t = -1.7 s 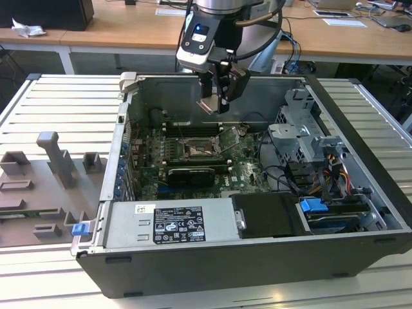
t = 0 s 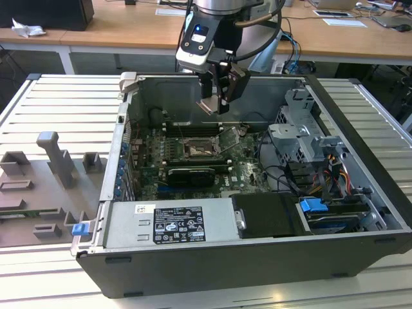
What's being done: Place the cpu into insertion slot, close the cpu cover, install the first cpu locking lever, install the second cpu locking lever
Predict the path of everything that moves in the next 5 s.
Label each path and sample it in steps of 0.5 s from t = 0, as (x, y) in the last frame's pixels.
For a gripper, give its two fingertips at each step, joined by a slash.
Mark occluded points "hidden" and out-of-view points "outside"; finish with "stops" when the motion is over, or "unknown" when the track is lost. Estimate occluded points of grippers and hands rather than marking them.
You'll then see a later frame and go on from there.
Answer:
square silver CPU chip: (212, 105) (212, 105) (212, 105) (212, 106) (211, 109) (211, 112) (210, 114) (209, 117) stops
gripper: (224, 124)/(209, 111) (224, 124)/(209, 111) (224, 124)/(209, 111) (224, 126)/(209, 113) (223, 129)/(210, 116) (222, 131)/(211, 117) (222, 134)/(211, 119) (220, 136)/(210, 122) stops

